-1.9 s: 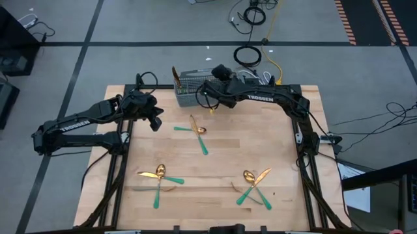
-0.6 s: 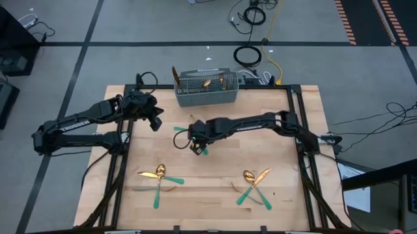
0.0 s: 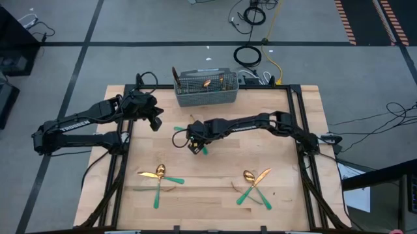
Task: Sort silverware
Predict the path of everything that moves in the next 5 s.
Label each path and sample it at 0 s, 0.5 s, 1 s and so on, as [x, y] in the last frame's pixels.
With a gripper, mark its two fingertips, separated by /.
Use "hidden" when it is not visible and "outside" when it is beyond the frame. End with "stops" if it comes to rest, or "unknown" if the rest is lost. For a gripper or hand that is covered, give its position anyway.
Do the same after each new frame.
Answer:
gold knife with green handle: [199, 135] [199, 134] [196, 132] [193, 130] [192, 129] [192, 129] [192, 129] [192, 130] [186, 130] [181, 109] [173, 75]
robot's right gripper: [197, 142]/[203, 137] [204, 143]/[206, 141] [202, 143]/[202, 143] [187, 114]/[187, 114] [191, 128]/[192, 124] [187, 126]/[191, 120] [186, 126]/[190, 120] [193, 131]/[193, 130] [185, 128]/[185, 128] [177, 109]/[177, 109] [170, 73]/[170, 73]

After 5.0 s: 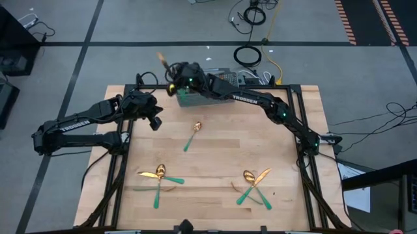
gold knife with green handle: [173, 75] [172, 71] [171, 67] [174, 70] [177, 76] stops
small gold spoon with green handle: [193, 136] [193, 136] [193, 136] [193, 136] [193, 136] [193, 136] [193, 136] [193, 136] [193, 136] [196, 126] [201, 111]
robot's right gripper: [170, 73]/[170, 73] [169, 62]/[169, 62] [172, 66]/[172, 66] [175, 70]/[175, 70] [173, 73]/[176, 72] [191, 88]/[194, 84] [199, 127]/[202, 122] [194, 124]/[200, 117] [196, 125]/[202, 119] [198, 125]/[199, 125] [199, 121]/[199, 121]

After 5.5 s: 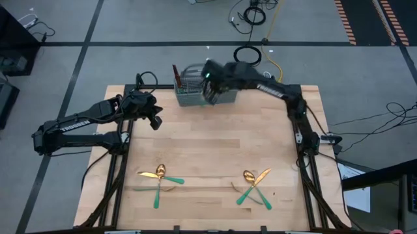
small gold spoon with green handle: [206, 95] [204, 88] [201, 88] stops
large gold spoon with green handle: [159, 185] [159, 185] [159, 185] [159, 185] [159, 185] [159, 185] [159, 185] [159, 185] [164, 185] [172, 159] [171, 118]
gold fork with green handle: [155, 189] [155, 189] [155, 189] [155, 189] [155, 189] [155, 189] [155, 189] [155, 189] [158, 190] [165, 194] [165, 194]
robot's left gripper: [162, 109]/[162, 109] [162, 109]/[162, 109] [163, 110]/[163, 110] [158, 138]/[158, 138] [163, 167]/[163, 167] [160, 185]/[162, 186] [154, 181]/[160, 184] [158, 180]/[163, 182] [164, 180]/[164, 180] [172, 155]/[172, 155] [172, 107]/[172, 107]
robot's right gripper: [214, 86]/[214, 86] [214, 68]/[214, 68] [210, 73]/[212, 71] [214, 95]/[217, 87] [232, 99]/[235, 90] [254, 86]/[258, 77] [259, 84]/[264, 75] stops

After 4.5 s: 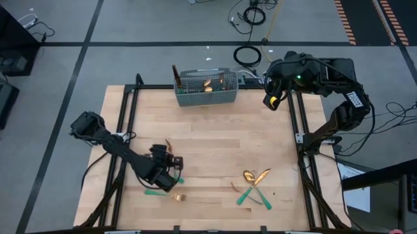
large gold spoon with green handle: [172, 159] [171, 118] [188, 86] [195, 76] [195, 81] [195, 86] [192, 86] [194, 88] [197, 87] stops
robot's left gripper: [172, 155]/[172, 155] [172, 107]/[172, 107] [194, 74]/[194, 75] [200, 65]/[200, 65] [199, 78]/[199, 78] [198, 83]/[200, 85] [195, 81]/[196, 82] [196, 85]/[197, 87] [200, 88]/[202, 90] [192, 79]/[196, 83] [168, 135]/[169, 141]
robot's right gripper: [259, 84]/[263, 76] [258, 84]/[263, 76] [258, 84]/[263, 76] [258, 87]/[263, 79] [257, 87]/[262, 80] [257, 88]/[262, 80] [256, 92]/[260, 84] [256, 93]/[260, 85] [255, 95]/[259, 87] stops

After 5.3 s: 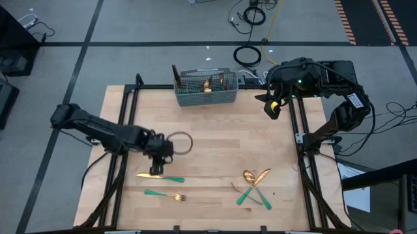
gold knife with green handle: [160, 177] [160, 177] [164, 178] [167, 176] [169, 170] [169, 166] [169, 163] [170, 162] stops
robot's left gripper: [166, 158]/[166, 164] [165, 172]/[165, 178] [168, 176]/[167, 182] [173, 182]/[173, 182] [177, 167]/[177, 167] [166, 156]/[166, 158] [168, 156]/[168, 165] [170, 156]/[169, 166] [174, 160]/[173, 167] [174, 162]/[174, 162] [175, 160]/[175, 160]

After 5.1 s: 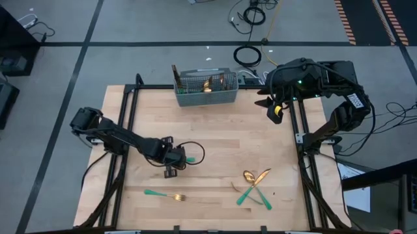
gold knife with green handle: [171, 159] [171, 159] [171, 159] [171, 159] [171, 159] [171, 158] [181, 142] [188, 136] [183, 135] [187, 137] [193, 139]
robot's left gripper: [175, 158]/[175, 159] [168, 151]/[168, 151] [153, 151]/[154, 152] [149, 153]/[150, 154] [147, 153]/[148, 154] [143, 153]/[144, 155] [143, 152]/[143, 153] [145, 150]/[145, 151] stops
robot's right gripper: [255, 103]/[257, 94] [235, 119]/[237, 111] [205, 145]/[206, 137] [182, 158]/[181, 150] [183, 164]/[183, 156] [191, 159]/[191, 158] [190, 146]/[190, 146] [192, 141]/[192, 141] [184, 137]/[186, 131] [186, 140]/[188, 134] [208, 146]/[208, 146]

